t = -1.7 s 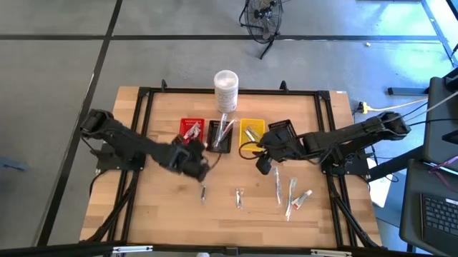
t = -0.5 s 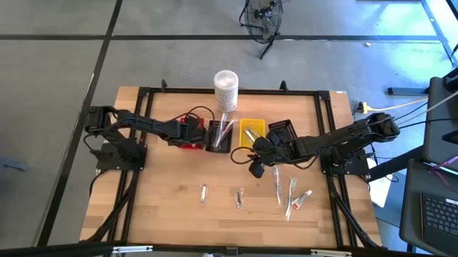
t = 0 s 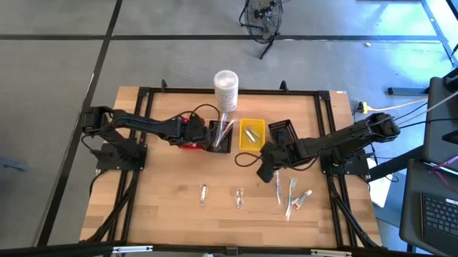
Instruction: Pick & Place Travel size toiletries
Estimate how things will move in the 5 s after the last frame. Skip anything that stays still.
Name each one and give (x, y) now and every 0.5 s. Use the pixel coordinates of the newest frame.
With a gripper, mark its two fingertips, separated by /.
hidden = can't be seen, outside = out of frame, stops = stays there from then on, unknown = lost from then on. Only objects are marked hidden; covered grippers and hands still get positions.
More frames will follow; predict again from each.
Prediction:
wrapped blue-white toothbrush: (278, 186) (278, 186) (278, 186) (278, 186) (273, 183) (256, 171) (243, 162) (235, 159) (231, 157) stops
robot's left gripper: (196, 128)/(201, 131) (203, 134)/(207, 138) (204, 145)/(208, 150) (204, 146)/(208, 151) (204, 146)/(208, 151) (207, 151)/(210, 156) (212, 164)/(214, 169) (221, 161)/(223, 167) (230, 161)/(231, 167) (233, 157)/(233, 165) (234, 154)/(234, 162)
robot's right gripper: (262, 166)/(266, 161) (273, 178)/(278, 174) (276, 183)/(281, 180) (276, 184)/(280, 182) (276, 183)/(277, 182) (249, 173)/(250, 171) (249, 160)/(250, 159) (231, 162)/(232, 161) (229, 161)/(229, 160) (229, 159)/(228, 157) (228, 156)/(228, 154)

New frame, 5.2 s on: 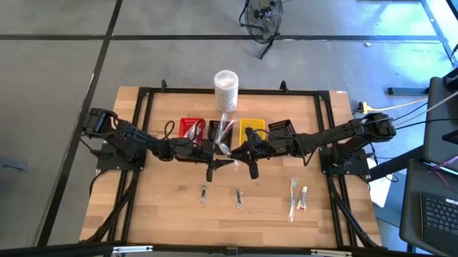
wrapped blue-white toothbrush: (230, 156) (229, 155) (228, 153) (224, 140) (219, 128) (218, 130) (217, 131) (216, 132) stops
robot's left gripper: (234, 155)/(234, 161) (234, 157)/(234, 158) (232, 158)/(233, 159) (227, 143)/(228, 144) (216, 130)/(217, 130) (217, 135)/(218, 136) (215, 133)/(218, 135) (212, 135)/(215, 138) (212, 162)/(214, 166) (204, 183)/(207, 187) (201, 188)/(206, 193)
robot's right gripper: (228, 156)/(228, 154) (228, 153)/(228, 150) (234, 159)/(235, 153) (240, 164)/(242, 157) (241, 164)/(242, 158) (240, 164)/(242, 158) (241, 164)/(242, 158) (241, 164)/(242, 158) (241, 169)/(243, 163) stops

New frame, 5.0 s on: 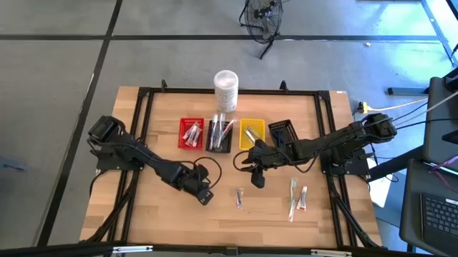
robot's left gripper: (201, 188)/(206, 193) (200, 190)/(204, 195) (200, 189)/(202, 191) (210, 185)/(211, 187) (222, 184)/(222, 186) (227, 183)/(227, 185) (227, 183)/(227, 186) (227, 181)/(228, 185) (227, 172)/(228, 177) stops
robot's right gripper: (241, 169)/(242, 163) (241, 169)/(242, 164) (241, 169)/(242, 163) (236, 173)/(236, 167) (232, 184)/(232, 174) (229, 187)/(228, 179) (229, 186)/(228, 183) (229, 186)/(229, 183) (241, 177)/(241, 175) (257, 141)/(259, 139) (254, 136)/(256, 134)

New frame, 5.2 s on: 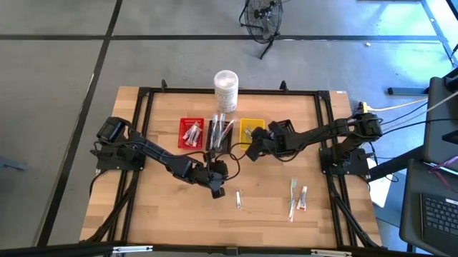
white and red toothpaste tube: (302, 198) (302, 198) (302, 198) (302, 198) (302, 198) hidden hidden hidden hidden hidden (275, 171)
robot's left gripper: (227, 171)/(228, 176) (227, 171)/(228, 176) (227, 172)/(228, 177) (225, 184)/(225, 189) (229, 192)/(227, 199) (230, 190)/(228, 197) (230, 190)/(228, 197) (230, 190)/(228, 197) (230, 189)/(228, 197) (230, 189)/(228, 197) (238, 181)/(239, 189)
robot's right gripper: (253, 137)/(255, 134) (251, 141)/(256, 135) (259, 156)/(263, 150) (263, 178)/(267, 172) (269, 192)/(272, 186) (300, 206)/(305, 203) (301, 197)/(308, 195) (302, 195)/(308, 194) (304, 196)/(308, 195) (300, 192)/(301, 192) (275, 169)/(275, 169)

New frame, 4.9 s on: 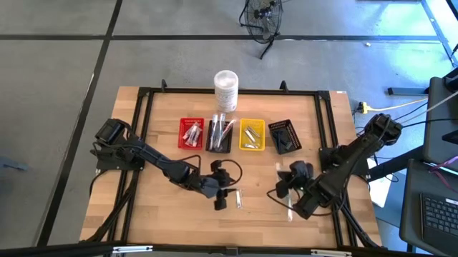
white and red toothpaste tube: (279, 173) (257, 161) (248, 156) (248, 156) (248, 155) (247, 154) (238, 147) (219, 131) hidden (198, 133) (196, 135)
robot's left gripper: (235, 182)/(236, 189) (244, 170)/(246, 177) (249, 164)/(250, 170) (249, 161)/(251, 166) (250, 163)/(250, 164) (250, 164)/(250, 164) (242, 158)/(242, 158) (206, 145)/(206, 145) (188, 136)/(188, 136) (185, 136)/(186, 137) (181, 135)/(183, 138)
robot's right gripper: (279, 174)/(280, 173) (257, 160)/(258, 159) (248, 154)/(248, 154) (248, 154)/(248, 154) (247, 154)/(248, 154) (247, 157)/(247, 156) (246, 161)/(251, 153) (246, 167)/(252, 157) (246, 167)/(251, 158) (246, 167)/(251, 158) (246, 173)/(250, 164)

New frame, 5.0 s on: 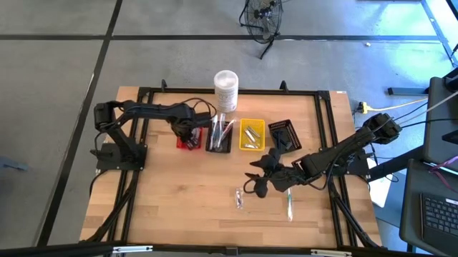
wrapped green-white toothbrush: (290, 200) (290, 200) (290, 200) (290, 200) (289, 199) (276, 188) (255, 169) (235, 153) (234, 153) (238, 154) (240, 155)
robot's left gripper: (181, 135)/(183, 138) (184, 136)/(186, 139) (205, 155)/(207, 159) (209, 166)/(210, 170) (209, 169)/(210, 174) (209, 166)/(210, 171) (210, 164)/(211, 168) (210, 161)/(212, 165) (229, 163)/(230, 170) (225, 149)/(228, 156) (229, 156)/(229, 162)
robot's right gripper: (246, 173)/(250, 164) (261, 187)/(265, 181) (288, 198)/(294, 194) (286, 195)/(293, 192) (285, 194)/(288, 192) (278, 191)/(279, 191) (253, 172)/(254, 171) (233, 150)/(234, 148) (227, 153)/(228, 151) (236, 150)/(237, 149) (234, 153)/(235, 152)

